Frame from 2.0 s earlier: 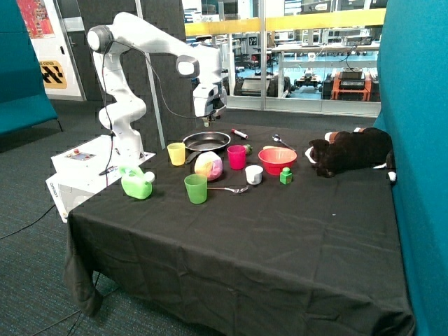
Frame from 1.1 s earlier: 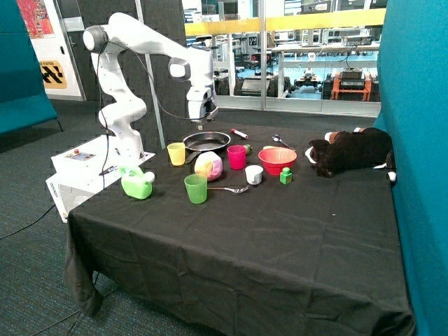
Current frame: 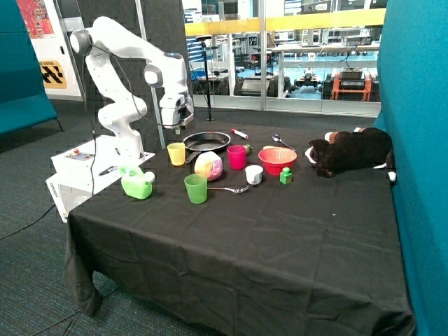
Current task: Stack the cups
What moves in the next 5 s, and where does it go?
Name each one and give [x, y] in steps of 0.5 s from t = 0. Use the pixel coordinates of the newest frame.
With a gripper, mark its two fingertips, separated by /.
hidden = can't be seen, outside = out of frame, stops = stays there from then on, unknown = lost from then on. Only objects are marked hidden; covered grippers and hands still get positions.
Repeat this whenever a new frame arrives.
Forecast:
yellow cup: [176, 154] [176, 154] [176, 154] [176, 154] [176, 154] [176, 154] [176, 154] [177, 154] [180, 153] [181, 147] [186, 139]
gripper: [180, 133]/[184, 130] [169, 139]/[173, 135] [166, 143]/[170, 139] [168, 148]/[171, 144] [170, 150]/[173, 147] [171, 154]/[174, 150] [175, 154]/[178, 151] [177, 153]/[177, 152] [178, 152]/[178, 151] [179, 145]/[180, 144] [184, 136]/[184, 136]

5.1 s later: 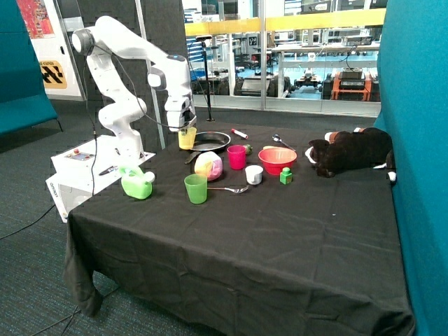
yellow cup: [187, 138] [197, 133] [210, 129] [222, 129] [232, 130] [237, 133] [237, 137] [237, 140] [237, 143] [236, 146] [236, 148]
gripper: [186, 135]/[186, 134] [196, 130]/[196, 130] [210, 125]/[210, 125] [223, 124]/[223, 124] [233, 126]/[233, 125] [238, 128]/[238, 127] [237, 133]/[237, 132] [237, 136]/[238, 136] [237, 139]/[237, 139] [236, 142]/[236, 142] [236, 145]/[236, 144]

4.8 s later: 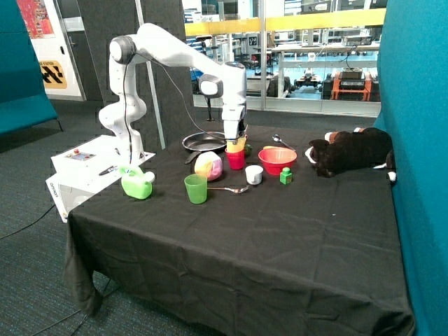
gripper: [236, 144]/[236, 143] [237, 146]/[237, 146] [236, 148]/[236, 147] [230, 149]/[230, 148] [227, 150]/[227, 149] [228, 150]/[229, 148] [227, 149]/[228, 146] [225, 145]/[227, 140] [216, 145]/[220, 139] [203, 146]/[208, 141] [196, 149]/[203, 143]

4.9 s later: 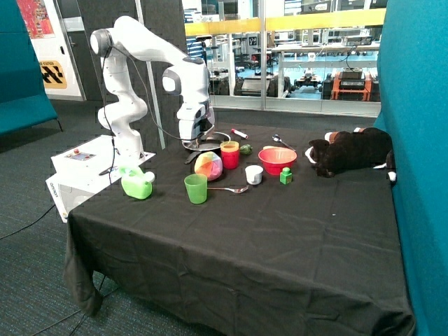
gripper: [197, 148]/[203, 143] [194, 152]/[201, 147] [191, 157]/[198, 152] [189, 163]/[197, 158] [191, 168]/[199, 162] [193, 173]/[201, 167] [196, 177]/[203, 171] [198, 181]/[205, 175] [202, 180]/[203, 178] [201, 179]/[202, 179] [200, 175]/[200, 175]

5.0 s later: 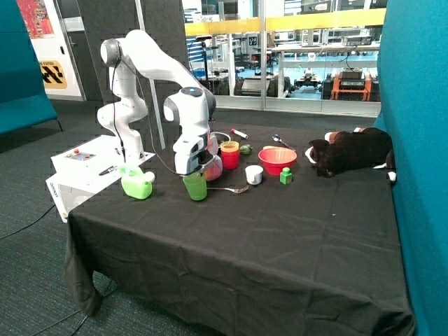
green cup: [195, 186] [200, 174] [204, 163] [210, 154] [215, 148] [218, 145] [221, 141] [223, 136] [224, 134] stops
gripper: [200, 175]/[200, 175] [201, 164]/[201, 164] [206, 152]/[207, 152] [213, 143]/[213, 143] [218, 138]/[218, 138] [220, 136]/[220, 136] [222, 133]/[222, 133] [224, 128]/[224, 128] [225, 126]/[225, 125] stops

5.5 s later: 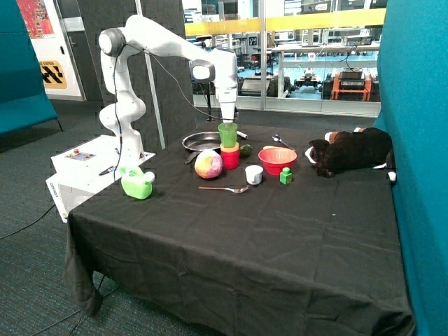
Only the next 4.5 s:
green cup: [228, 135] [229, 137] [229, 138] [229, 140] [227, 143] [227, 143] [229, 146] stops
gripper: [228, 127]/[228, 127] [229, 129]/[229, 129] [230, 130]/[230, 130] [229, 132]/[229, 132] [227, 135]/[227, 135] [226, 135]/[226, 135] [227, 135]/[226, 135] [227, 136]/[227, 136] [229, 136]/[229, 135] [226, 131]/[226, 130]

